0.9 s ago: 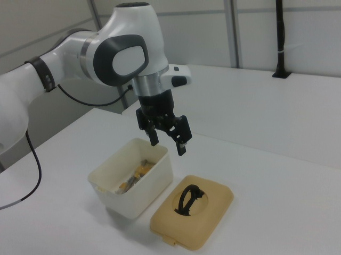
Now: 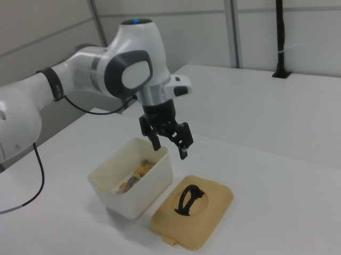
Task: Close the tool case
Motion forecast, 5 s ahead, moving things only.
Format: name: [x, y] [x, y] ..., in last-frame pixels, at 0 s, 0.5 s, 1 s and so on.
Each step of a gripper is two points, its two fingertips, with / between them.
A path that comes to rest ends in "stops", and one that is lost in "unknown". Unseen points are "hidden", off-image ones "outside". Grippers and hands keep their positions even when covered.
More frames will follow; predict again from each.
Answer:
tan lid with black handle: [192, 211] [192, 211] [192, 212] [192, 212] [192, 212] [193, 207] [196, 193] [187, 179] [170, 168] [152, 163] [133, 159]
gripper: [184, 157]/[159, 150] [188, 175]/[165, 167] [190, 186]/[169, 177] [193, 193]/[172, 184] [189, 198]/[179, 194] [195, 198]/[192, 197] [197, 182]/[194, 181] [186, 162]/[183, 161] [165, 152]/[163, 151] [147, 146]/[144, 145] [127, 145]/[125, 144]

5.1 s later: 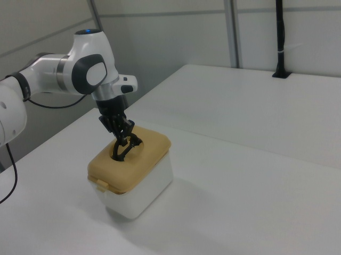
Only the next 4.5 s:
gripper: [125, 145]/[123, 144] [123, 146]/[121, 145] [125, 150]/[122, 149] [130, 150]/[116, 144] [131, 140]/[112, 133] [144, 139]/[125, 131] [175, 150]/[154, 139] [188, 156]/[166, 144] [192, 160]/[170, 147] [193, 161]/[171, 148]

